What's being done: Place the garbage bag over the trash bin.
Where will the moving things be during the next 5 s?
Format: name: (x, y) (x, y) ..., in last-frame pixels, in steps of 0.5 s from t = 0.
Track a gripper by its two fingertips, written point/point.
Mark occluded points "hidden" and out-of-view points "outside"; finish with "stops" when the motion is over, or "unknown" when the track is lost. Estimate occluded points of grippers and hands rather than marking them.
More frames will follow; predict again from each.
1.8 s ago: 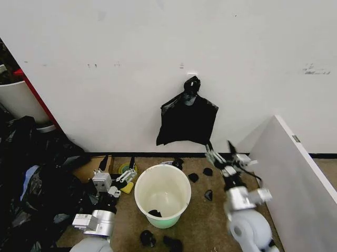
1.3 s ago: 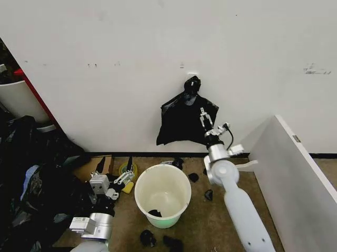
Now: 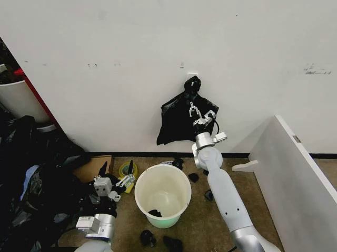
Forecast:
black garbage bag: (187, 119) (185, 126) (183, 134) (181, 140) (179, 139) (182, 131) (185, 131) stops
robot's left gripper: (108, 163)/(131, 162) (108, 162)/(131, 160) (109, 158)/(131, 157) (107, 153)/(130, 151) (108, 154)/(130, 152) (110, 154)/(132, 152) (109, 157)/(131, 154) (108, 158)/(130, 156) (110, 153)/(132, 151) (116, 139)/(137, 141) (138, 130)/(155, 143)
robot's right gripper: (191, 99)/(190, 98) (190, 117)/(190, 117) (179, 165)/(179, 165) (172, 196)/(172, 196) (179, 177)/(177, 181) (201, 154)/(188, 159) (209, 146)/(192, 150) (200, 142)/(185, 144) (199, 140)/(194, 141) (202, 135)/(202, 135) (194, 134)/(194, 134)

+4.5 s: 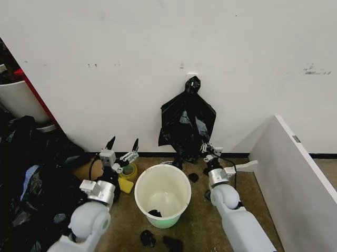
black garbage bag: (185, 131) (186, 130) (186, 130) (186, 130) (184, 130) (181, 132) (181, 144) (183, 150) (182, 162) (175, 166) (172, 172)
robot's left gripper: (116, 139)/(137, 141) (138, 130)/(155, 143) (163, 136)/(175, 152) (165, 136)/(171, 144) (164, 132)/(164, 132) (149, 123)/(149, 123) (148, 128)/(148, 128) (143, 128)/(143, 128) (145, 135)/(145, 135) (143, 144)/(143, 144) (143, 160)/(143, 160)
robot's right gripper: (202, 135)/(202, 135) (194, 134)/(194, 134) (193, 134)/(193, 134) (194, 134)/(194, 134) (198, 139)/(198, 139) (208, 150)/(208, 150) (209, 156)/(209, 156) (220, 149)/(220, 149) (222, 143)/(222, 143) (211, 165)/(211, 165) (202, 163)/(202, 163)

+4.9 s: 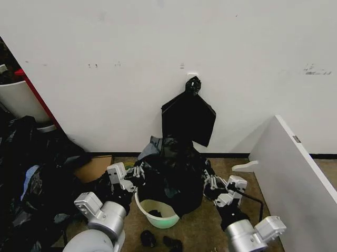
black garbage bag: (174, 173) (167, 169) (163, 171) (165, 178) (163, 183) (161, 192) (160, 198) (160, 201) (160, 204) (161, 207) (159, 209)
robot's left gripper: (143, 158)/(143, 158) (137, 156)/(137, 156) (139, 160)/(139, 159) (139, 172)/(140, 172) (141, 185)/(141, 185) (124, 196)/(124, 196) (121, 201)/(121, 201) (123, 209)/(123, 209) (121, 207)/(121, 207) (121, 206)/(121, 207) (120, 204)/(120, 204)
robot's right gripper: (204, 164)/(204, 164) (195, 157)/(195, 157) (186, 160)/(185, 160) (193, 177)/(192, 177) (199, 182)/(199, 182) (195, 205)/(195, 205) (191, 221)/(191, 221) (189, 224)/(189, 224) (201, 213)/(201, 214) (200, 234)/(200, 234) (205, 226)/(205, 226)

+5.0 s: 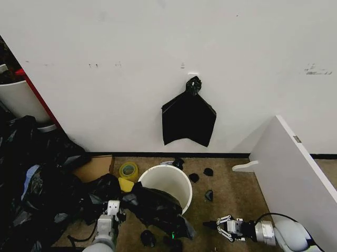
black garbage bag: (159, 209) (160, 206) (160, 206) (161, 203) (162, 201) (162, 198) (165, 199) (171, 192) (175, 190) (181, 191) (182, 192)
white and green trash bin: (164, 197) (164, 197) (164, 197) (164, 197) (164, 197) (164, 197) (167, 196) (177, 190) (183, 192) (188, 193) (189, 193)
robot's left gripper: (120, 204)/(120, 204) (127, 198)/(127, 198) (127, 197)/(129, 197) (118, 199)/(133, 201) (116, 193)/(137, 200) (115, 190)/(137, 197) (111, 181)/(135, 185) (109, 169)/(132, 171) (115, 162)/(137, 162) (116, 164)/(137, 164) (116, 168)/(137, 166)
robot's right gripper: (205, 226)/(205, 226) (202, 210)/(202, 210) (202, 170)/(195, 175) (194, 172)/(180, 181) (196, 167)/(182, 175) (190, 168)/(176, 176) (187, 175)/(180, 179) (200, 180)/(200, 180) (207, 189)/(207, 189) (215, 191)/(210, 188) (221, 174)/(204, 169)

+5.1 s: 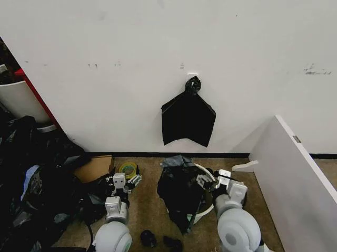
black garbage bag: (182, 192) (182, 192) (182, 191) (181, 191) (180, 190) (179, 187) (179, 183) (179, 177) (175, 165) (170, 157) (174, 154)
white and green trash bin: (189, 193) (189, 193) (189, 193) (189, 193) (188, 194) (186, 197) (184, 200) (181, 198) (175, 184) (170, 172) (171, 169)
robot's left gripper: (116, 169)/(137, 167) (115, 171)/(137, 169) (115, 168)/(136, 167) (156, 184)/(175, 186) (162, 191)/(179, 192) (162, 193)/(170, 193) (155, 183)/(155, 183) (162, 188)/(162, 188) (152, 167)/(152, 167) (145, 161)/(145, 161) (145, 156)/(146, 156)
robot's right gripper: (218, 178)/(199, 173) (213, 184)/(199, 182) (203, 183)/(200, 182) (196, 181)/(196, 181) (194, 182)/(194, 182) (196, 180)/(195, 180) (198, 163)/(197, 163) (213, 162)/(213, 162) (208, 167)/(208, 167) (210, 158)/(208, 157) (222, 159)/(213, 152)

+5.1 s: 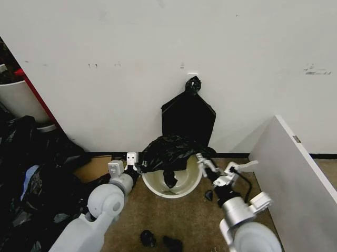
black garbage bag: (174, 154) (177, 154) (182, 153) (179, 153) (176, 153) (173, 152) (172, 153) (174, 148) (174, 154) (173, 164) (173, 177)
white and green trash bin: (172, 168) (175, 169) (180, 170) (178, 164) (176, 157) (173, 150) (172, 150) (174, 148) (173, 154) (173, 164) (173, 176)
robot's left gripper: (148, 158)/(148, 158) (151, 160)/(151, 160) (155, 160)/(155, 160) (154, 160)/(154, 160) (152, 154)/(153, 154) (149, 146)/(149, 146) (148, 146)/(148, 146) (149, 152)/(149, 152) (148, 152)/(148, 152) (150, 158)/(150, 158) (153, 158)/(153, 158)
robot's right gripper: (209, 156)/(199, 149) (196, 163)/(186, 155) (193, 156)/(189, 152) (192, 155)/(192, 155) (191, 166)/(191, 166) (184, 189)/(184, 189) (179, 190)/(179, 189) (199, 172)/(198, 172) (219, 168)/(210, 168) (237, 164)/(220, 165) (237, 141)/(222, 146)

